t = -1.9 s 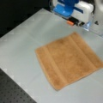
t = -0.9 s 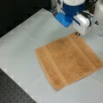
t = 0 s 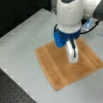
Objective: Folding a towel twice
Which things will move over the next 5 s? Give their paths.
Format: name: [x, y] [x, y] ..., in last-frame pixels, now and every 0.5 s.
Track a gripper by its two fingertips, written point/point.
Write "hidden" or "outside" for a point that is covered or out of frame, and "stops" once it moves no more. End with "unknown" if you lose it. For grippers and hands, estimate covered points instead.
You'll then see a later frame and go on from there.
gripper: [67, 44]/[70, 58] [65, 55]/[68, 70] [63, 65]/[65, 80] [59, 73]/[59, 89] [57, 79]/[56, 95] [59, 79]/[58, 95] [59, 79]/[58, 94] [57, 79]/[56, 95] [58, 80]/[56, 96] stops

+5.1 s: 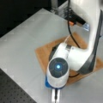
orange-brown towel: [68, 60] [68, 60] [68, 60] [68, 60] [69, 59] [69, 59] [70, 57] [71, 57] [73, 56] [75, 56] [75, 56]
gripper: [57, 81]/[56, 94] [57, 85]/[57, 90] [57, 86]/[57, 87] [59, 85]/[59, 86] [64, 85]/[64, 86] [70, 77]/[70, 78] [76, 66]/[76, 67] [78, 66]/[78, 67] [85, 66]/[85, 67] [88, 63]/[88, 63] [90, 61]/[90, 62]

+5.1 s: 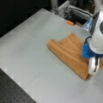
orange-brown towel: [76, 56] [77, 56] [79, 55] stops
gripper: [91, 61]/[91, 62] [96, 60]/[96, 61] [101, 58]/[101, 59] [101, 58]/[101, 58] [101, 59]/[101, 59] [101, 56]/[101, 63] [101, 51]/[101, 63] [97, 43]/[98, 55] [92, 50]/[94, 62] [88, 60]/[90, 74] [88, 62]/[90, 77]

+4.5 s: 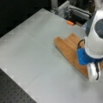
orange-brown towel: [79, 56] [79, 56] [79, 56] [79, 56] [79, 56] [79, 56] [79, 56] [79, 55] [79, 55] [79, 53] [76, 49]
gripper: [88, 60]/[90, 75] [88, 62]/[90, 77] [88, 65]/[89, 79] [87, 67]/[89, 82] [88, 69]/[90, 83] [89, 70]/[91, 84] [89, 68]/[91, 82] [88, 70]/[90, 79] [88, 73]/[88, 75] [91, 66]/[91, 67] [87, 53]/[88, 55]

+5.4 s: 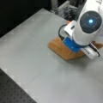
orange-brown towel: [74, 47] [72, 46] [72, 46] [70, 46] [69, 45] [68, 45] [68, 45] [67, 44] [66, 44] [66, 44] [67, 44]
gripper: [78, 46]/[79, 47] [72, 43]/[73, 44] [72, 44]/[73, 45] [66, 42]/[67, 42] [62, 40]/[63, 41] [61, 43]/[62, 43] [60, 44]/[61, 45] [59, 44]/[60, 44] [57, 43]/[58, 44] [57, 44]/[58, 44] [53, 43]/[61, 45]

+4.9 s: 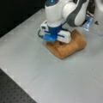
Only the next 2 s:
gripper: [53, 43]/[61, 45] [50, 40]/[60, 44] [50, 32]/[61, 36] [54, 26]/[66, 30] [60, 27]/[72, 30]

